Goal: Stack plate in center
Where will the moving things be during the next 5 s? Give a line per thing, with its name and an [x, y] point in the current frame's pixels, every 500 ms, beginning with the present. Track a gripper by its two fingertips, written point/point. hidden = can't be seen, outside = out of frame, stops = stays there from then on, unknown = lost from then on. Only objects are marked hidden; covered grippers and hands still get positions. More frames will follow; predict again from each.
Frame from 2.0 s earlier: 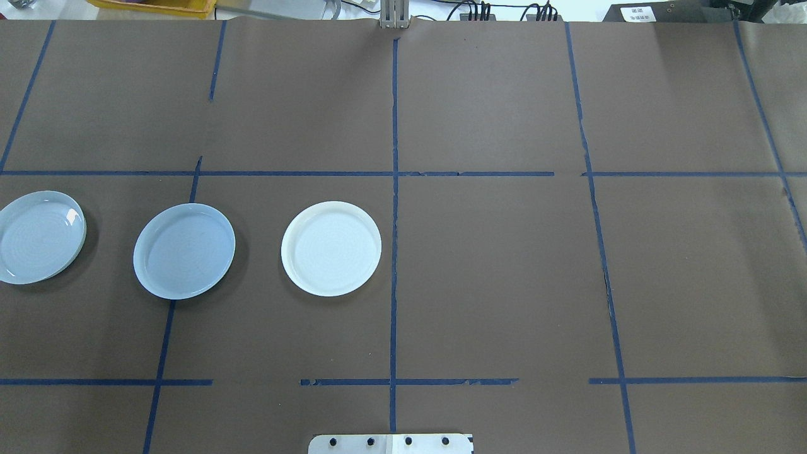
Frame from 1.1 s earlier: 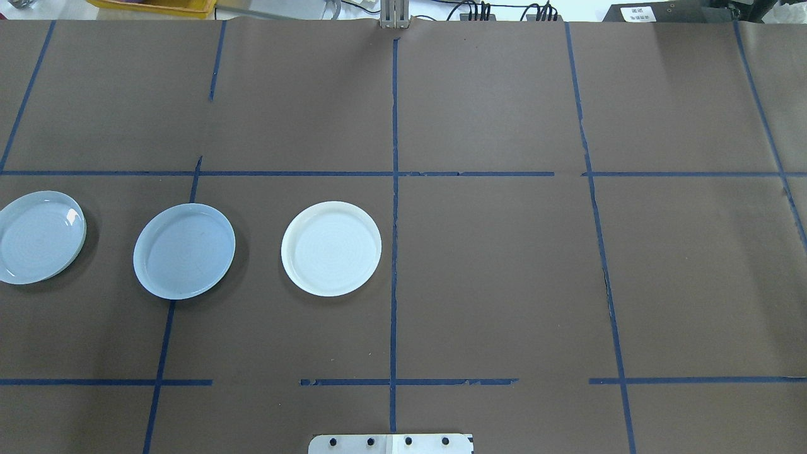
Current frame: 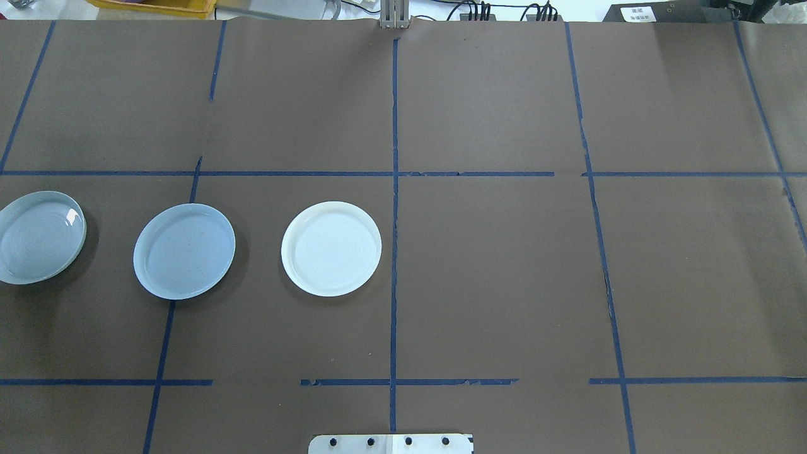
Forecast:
light blue plate: [38, 237] [38, 237] [38, 237] [35, 241] [53, 253] [75, 221] [129, 221] [166, 232] [183, 246] stops
black robot gripper: outside outside [3, 243]/[0, 251] outside [14, 251]/[10, 255] [31, 226]/[27, 230] [85, 231]/[82, 235] [124, 242]/[120, 246] [148, 248]/[140, 255] [183, 234]/[142, 255] [275, 240]/[234, 269]

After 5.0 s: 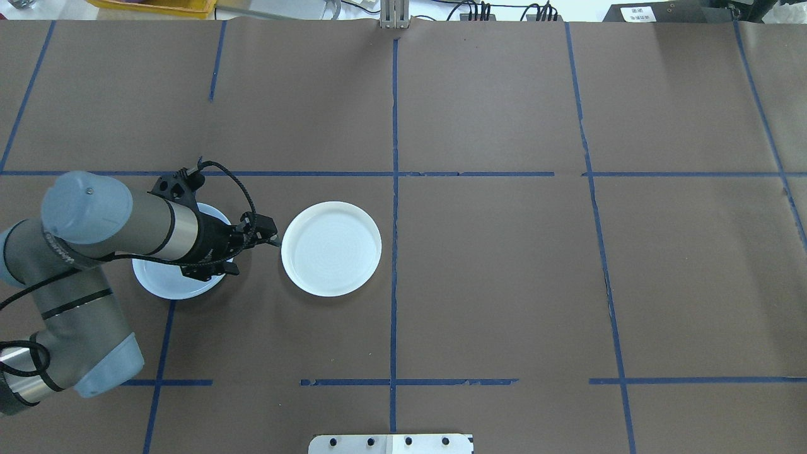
white plate: [330, 248] [330, 248] [331, 247] [334, 234] [314, 225] [249, 228] [182, 239] [177, 241] [182, 248] stops
black robot gripper: [280, 241]/[240, 270] [306, 247]/[273, 273] [304, 255]/[286, 268] [294, 256]/[290, 260] [268, 244]/[265, 248] [201, 240]/[197, 244] [135, 245]/[131, 249] [130, 247]/[126, 251] [131, 248]/[104, 257] [66, 224]/[26, 233] outside

